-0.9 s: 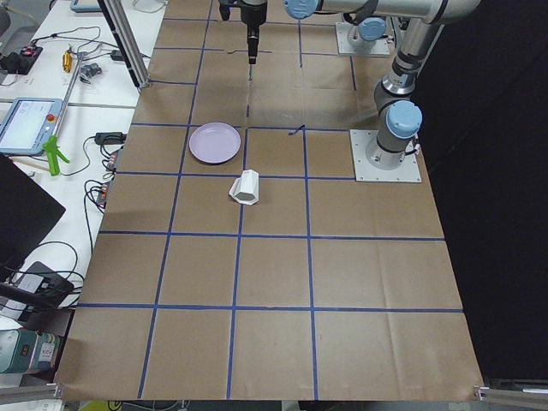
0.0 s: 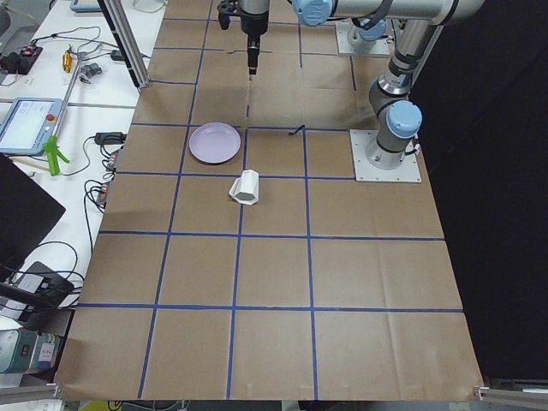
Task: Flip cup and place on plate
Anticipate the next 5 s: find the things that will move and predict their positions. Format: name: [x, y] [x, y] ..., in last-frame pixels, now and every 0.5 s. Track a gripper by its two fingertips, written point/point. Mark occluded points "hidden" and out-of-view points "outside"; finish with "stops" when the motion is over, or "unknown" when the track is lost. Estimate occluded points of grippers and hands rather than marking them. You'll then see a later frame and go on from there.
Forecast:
robot gripper: [253, 74]/[253, 72] [263, 108]/[261, 105] [274, 141]/[270, 138] [284, 175]/[279, 171] [274, 207]/[268, 202] [266, 207]/[260, 202] [259, 197]/[252, 194] [253, 188]/[245, 186] [252, 179]/[244, 176] [250, 177]/[245, 176] [246, 174]/[244, 173]

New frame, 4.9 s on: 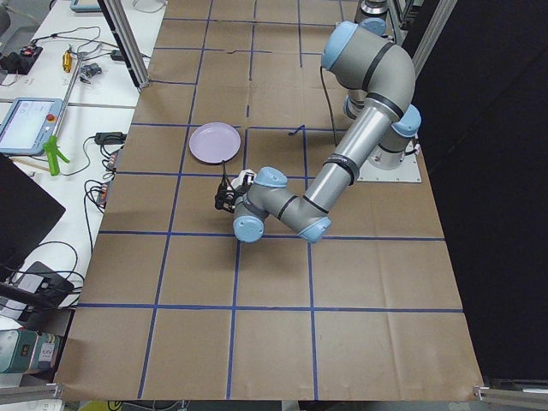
white faceted cup: [244, 185] [231, 168] [218, 150] [212, 139] [211, 135] [213, 134] [215, 135] stops
robot gripper: [249, 176]/[247, 176] [234, 163]/[231, 161] [218, 149]/[216, 147] [211, 138]/[210, 135] [213, 129]/[211, 126] [215, 125]/[212, 121] [217, 122]/[213, 117] [218, 119]/[214, 114] [226, 105]/[222, 99] [237, 85]/[234, 79] [247, 69]/[244, 62]

